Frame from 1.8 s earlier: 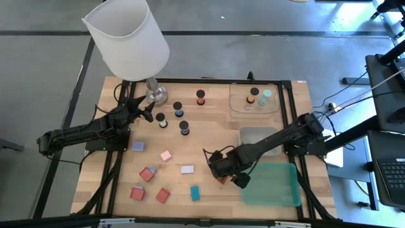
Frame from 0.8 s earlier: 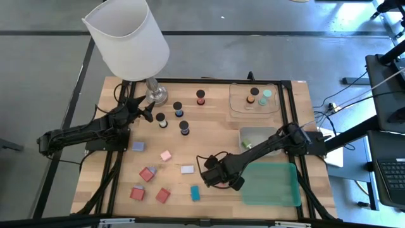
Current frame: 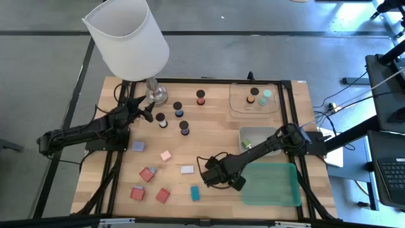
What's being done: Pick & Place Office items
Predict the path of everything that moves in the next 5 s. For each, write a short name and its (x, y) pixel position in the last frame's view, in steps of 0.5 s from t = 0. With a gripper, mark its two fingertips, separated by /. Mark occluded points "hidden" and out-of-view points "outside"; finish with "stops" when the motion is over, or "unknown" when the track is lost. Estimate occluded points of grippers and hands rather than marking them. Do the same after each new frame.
robot's right gripper: (219, 173)/(228, 179) (221, 174)/(226, 177) (220, 175)/(226, 180) (220, 173)/(225, 177) (225, 162)/(231, 166) (245, 168)/(250, 173) (262, 173)/(268, 179) (252, 178)/(257, 183) (252, 177)/(259, 184) (250, 168)/(261, 178) (245, 150)/(254, 160)

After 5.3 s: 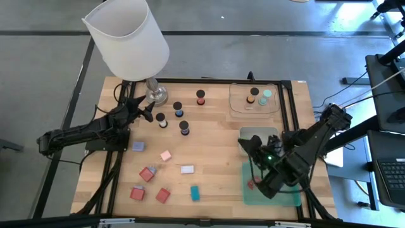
robot's right gripper: (238, 139)/(244, 147) (232, 122)/(244, 117) (221, 147)/(232, 136) (196, 147)/(201, 132) (183, 114)/(192, 104) (189, 101)/(200, 96) (197, 87)/(210, 83) (192, 84)/(205, 80) (192, 90)/(205, 88) (195, 96)/(208, 94) (197, 96)/(209, 92)

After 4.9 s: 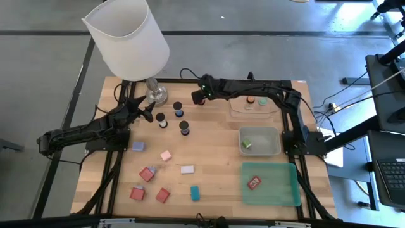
pink sand hourglass: (201, 98) (201, 98) (201, 98) (201, 97) (201, 96) (201, 95) (205, 90) (222, 87) (244, 101) (247, 111) (247, 111)
robot's right gripper: (196, 96)/(209, 92) (199, 100)/(207, 97) (199, 97)/(205, 96) (197, 95)/(206, 93) (195, 92)/(207, 89) (196, 92)/(206, 89) (197, 88)/(204, 86) (218, 70)/(226, 69) (242, 76)/(251, 76) (242, 76)/(251, 76) (228, 77)/(236, 74)

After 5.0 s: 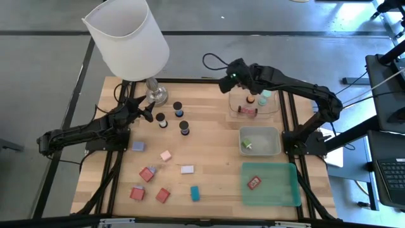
robot's left gripper: (146, 96)/(155, 102) (146, 96)/(155, 102) (146, 96)/(155, 102) (146, 96)/(155, 101) (150, 94)/(156, 97) (144, 90)/(151, 92) (157, 91)/(163, 96) (168, 95)/(175, 103) (173, 103)/(177, 113) (163, 112)/(167, 122) (160, 111)/(164, 121)
robot's right gripper: (228, 77)/(236, 74) (206, 74)/(212, 68) (204, 71)/(210, 65) (203, 68)/(209, 61) (197, 76)/(203, 71) (197, 77)/(203, 71) (195, 77)/(201, 72) stops

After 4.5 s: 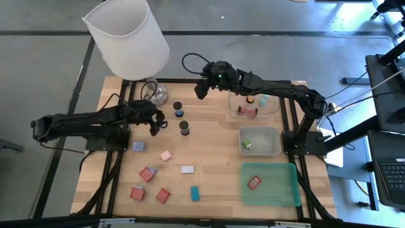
white sand hourglass: (162, 120) (163, 120) (163, 119) (163, 119) (163, 119) (164, 118) (169, 106) (166, 89) (165, 83) (167, 88) (167, 97)
robot's left gripper: (163, 112)/(167, 122) (160, 111)/(164, 121) (160, 110)/(165, 120) (160, 111)/(164, 121) (160, 112)/(165, 122) (162, 111)/(166, 119) (168, 101)/(171, 108) (160, 84)/(165, 92) (157, 79)/(162, 88) (160, 82)/(164, 90) (160, 92)/(163, 98)
robot's right gripper: (195, 80)/(201, 74) (195, 80)/(201, 74) (195, 79)/(201, 74) (195, 79)/(201, 73) (195, 79)/(201, 73) (195, 79)/(201, 73) (194, 80)/(200, 74) (187, 80)/(191, 77) (187, 71)/(188, 74) (186, 74)/(187, 76) (187, 75)/(187, 76)

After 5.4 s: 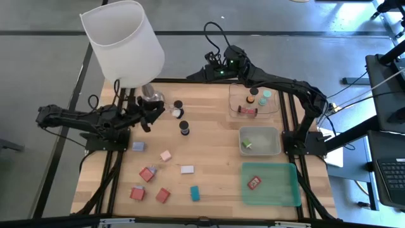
white sand hourglass: (170, 110) (169, 108) (182, 111) (188, 108) (188, 103) (188, 102) (187, 102) (189, 93) (206, 76) (240, 88) (263, 98)
robot's left gripper: (163, 102)/(165, 108) (159, 101)/(160, 110) (176, 108)/(182, 120) (178, 103)/(184, 116) (177, 99)/(184, 111) (177, 99)/(184, 111) (176, 97)/(184, 111) (172, 91)/(182, 102) (162, 91)/(173, 99) (159, 88)/(171, 94) (157, 89)/(170, 94)
robot's right gripper: (186, 78)/(187, 79) (189, 97)/(187, 97) (195, 102)/(190, 102) (197, 103)/(191, 102) (198, 100)/(190, 100) (198, 99)/(191, 98) (196, 98)/(190, 97) (196, 86)/(192, 86) (209, 74)/(209, 74) (255, 83)/(262, 78) (268, 88)/(276, 83)

